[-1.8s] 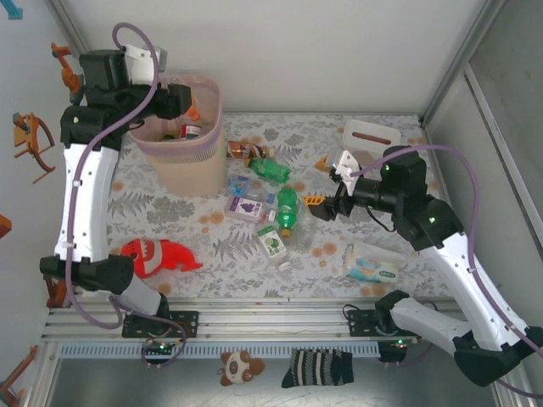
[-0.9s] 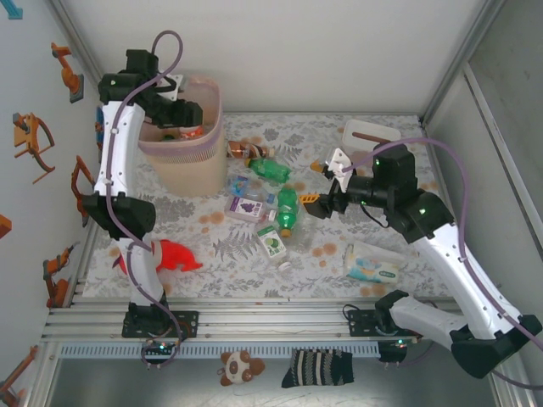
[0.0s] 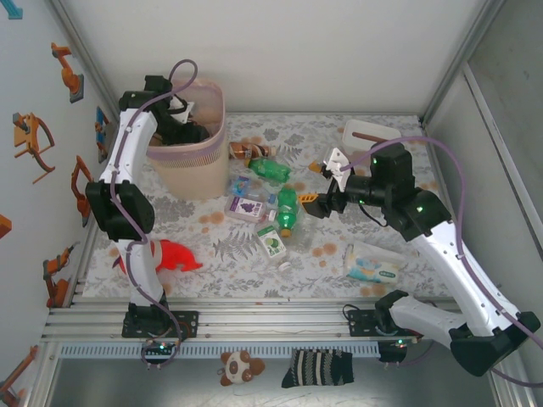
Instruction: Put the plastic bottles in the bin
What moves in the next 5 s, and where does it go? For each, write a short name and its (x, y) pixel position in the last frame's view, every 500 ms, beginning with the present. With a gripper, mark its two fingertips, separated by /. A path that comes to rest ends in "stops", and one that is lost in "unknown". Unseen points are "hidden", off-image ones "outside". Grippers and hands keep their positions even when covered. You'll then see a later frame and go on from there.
clear bottle with white cap: (304, 228) (304, 228) (304, 228) (304, 228) (304, 228) (304, 228) (305, 228) (306, 227) (312, 211) (314, 185) (308, 176)
robot's left gripper: (192, 147)/(207, 146) (185, 138)/(205, 138) (179, 124)/(200, 125) (181, 138)/(201, 140) (208, 143)/(225, 150) (231, 152)/(246, 164) (228, 160)/(244, 173) (230, 162)/(247, 175) (234, 166)/(250, 179) (249, 165)/(260, 183) (279, 176)/(286, 200)
robot's right gripper: (298, 197)/(309, 170) (298, 191)/(312, 168) (297, 177)/(314, 166) (295, 180)/(313, 181) (296, 193)/(314, 198) (302, 219)/(323, 225) (299, 219)/(317, 225) (301, 221)/(317, 226) (305, 206)/(320, 209) (305, 177)/(317, 174) (303, 174)/(310, 163)

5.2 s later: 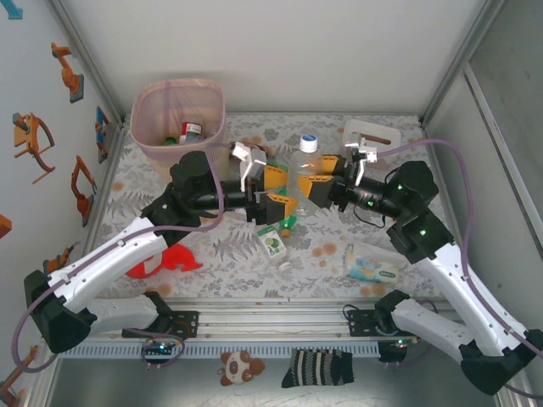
clear bottle with white cap: (305, 176) (300, 181) (292, 178) (254, 154) (203, 121) (170, 105) (165, 105) (174, 115) hidden hidden hidden
robot's left gripper: (290, 180)/(295, 205) (303, 189)/(302, 209) (300, 189)/(300, 207) (269, 171)/(277, 185) (203, 134)/(219, 140) (165, 119)/(182, 119) (169, 115)/(179, 103) (179, 116)/(183, 100) (181, 120)/(183, 97) (175, 102)/(176, 78) (185, 88)/(186, 80)
robot's right gripper: (300, 178)/(306, 165) (296, 186)/(300, 170) (296, 192)/(302, 168) (306, 193)/(318, 167) (304, 191)/(317, 167) (305, 189)/(319, 165) (302, 187)/(316, 164) (302, 185)/(317, 164) (308, 189)/(323, 169) (307, 189)/(322, 169) (302, 188)/(317, 169)

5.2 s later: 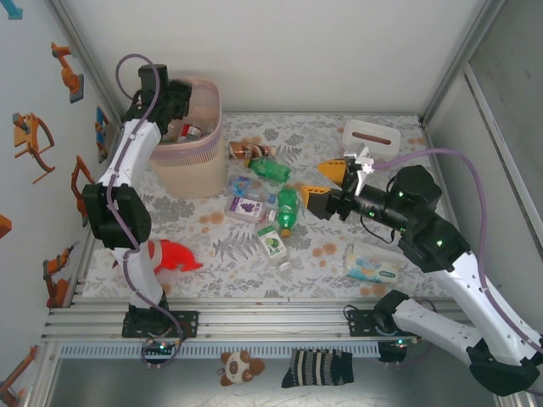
green bottle with yellow cap: (287, 211) (287, 211) (287, 211) (287, 211) (287, 211) (287, 211) (288, 211) (290, 209) (298, 199) (305, 187) (302, 183)
robot's left gripper: (187, 96)/(189, 89) (173, 117)/(175, 109) (170, 106)/(173, 97) (166, 95)/(173, 85) (173, 138)/(184, 133) (169, 156)/(181, 151) (173, 160)/(185, 155) (174, 160)/(186, 155) (181, 159)/(196, 155) (212, 152)/(224, 159) (256, 162)/(262, 181)
robot's right gripper: (302, 188)/(317, 169) (305, 189)/(320, 169) (301, 185)/(317, 169) (294, 170)/(314, 162) (283, 176)/(304, 172) (279, 183)/(302, 183) (279, 194)/(300, 196) (282, 194)/(298, 196) (290, 178)/(306, 179) (295, 162)/(312, 158) (290, 162)/(302, 151)

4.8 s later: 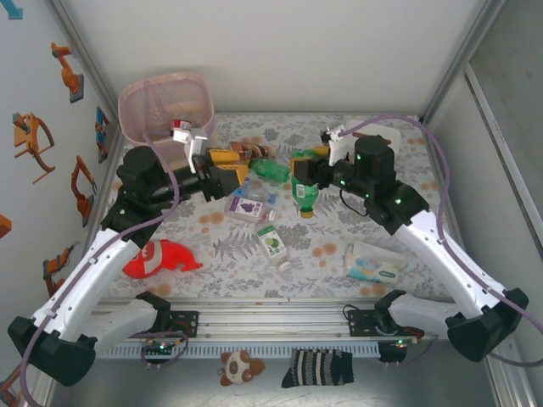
green bottle with yellow cap: (305, 182) (298, 183) (294, 184) (294, 184) (282, 173) (251, 146) (208, 123) (158, 103) (151, 123) (152, 129) (152, 130)
robot's left gripper: (238, 157)/(246, 170) (267, 165)/(272, 189) (290, 171)/(290, 199) (298, 179)/(297, 199) (298, 178)/(297, 197) (265, 151)/(272, 167) (193, 103)/(211, 110) (144, 89)/(162, 88) (139, 118)/(156, 113) (146, 130)/(162, 125) (145, 133)/(170, 125)
robot's right gripper: (292, 161)/(307, 153) (290, 164)/(299, 151) (287, 174)/(292, 155) (286, 176)/(292, 156) (287, 180)/(295, 155) (305, 185)/(317, 157) (305, 186)/(318, 159) (304, 185)/(316, 159) stops

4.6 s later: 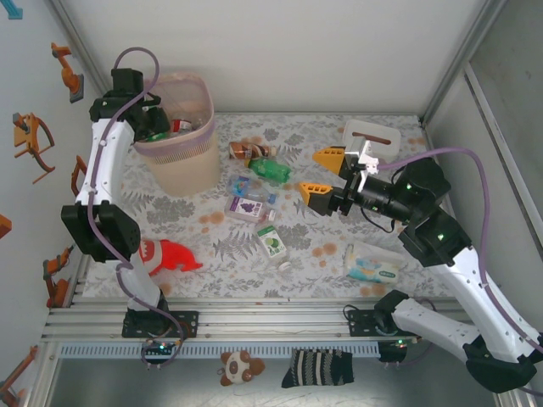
green bottle with yellow cap: (268, 169) (268, 169) (268, 169) (268, 169) (268, 169) (268, 169) (268, 169) (268, 168) (267, 168) (270, 169) (276, 158)
brown coffee bottle: (251, 150) (251, 150) (251, 150) (251, 150) (251, 150) (251, 150) (251, 150) (251, 150) (251, 148) (252, 136) (255, 130)
robot's left gripper: (146, 131)/(163, 126) (141, 126)/(168, 117) (144, 113)/(159, 108) (158, 132)/(164, 130) (155, 123)/(166, 120) (150, 116)/(162, 112) (164, 146)/(176, 141) (169, 159)/(180, 154) (175, 162)/(187, 156) (179, 163)/(190, 157) (186, 155)/(197, 150)
robot's right gripper: (300, 184)/(313, 159) (301, 184)/(313, 159) (301, 184)/(313, 158) (301, 184)/(313, 158) (300, 170)/(317, 152) (276, 170)/(290, 152) (274, 168)/(285, 151) (271, 172)/(282, 156) (269, 177)/(277, 165) (273, 182)/(281, 171) (281, 173)/(290, 160)

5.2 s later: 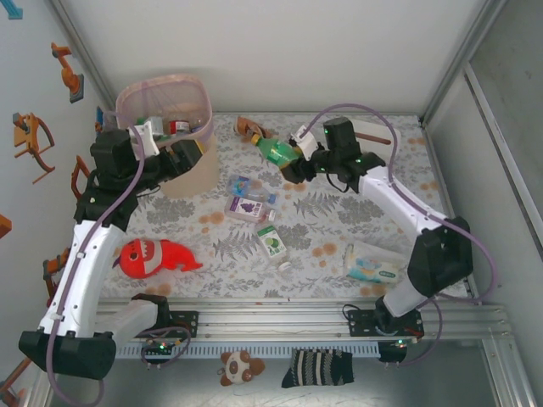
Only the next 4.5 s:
green bottle with yellow cap: (277, 152) (270, 143) (270, 139) (265, 149) (263, 157) (265, 159) (240, 142) (192, 113) (174, 93) (182, 96)
brown coffee bottle: (255, 130) (252, 137) (252, 145) (252, 155) (252, 161) (252, 161) (252, 154) (252, 151) (252, 153) (253, 158)
robot's left gripper: (191, 152)/(202, 147) (218, 142)/(229, 145) (250, 137)/(257, 155) (243, 127)/(250, 148) (244, 128)/(249, 143) (244, 130)/(248, 139) (220, 112)/(228, 120) (170, 83)/(183, 86) (156, 64)/(167, 65) (167, 72)/(177, 72)
robot's right gripper: (280, 168)/(291, 155) (272, 163)/(282, 146) (270, 163)/(279, 143) (267, 177)/(273, 155) (267, 182)/(273, 160) (268, 183)/(274, 161) (282, 189)/(293, 163) (286, 195)/(298, 169) (287, 196)/(299, 171) (291, 196)/(304, 171)

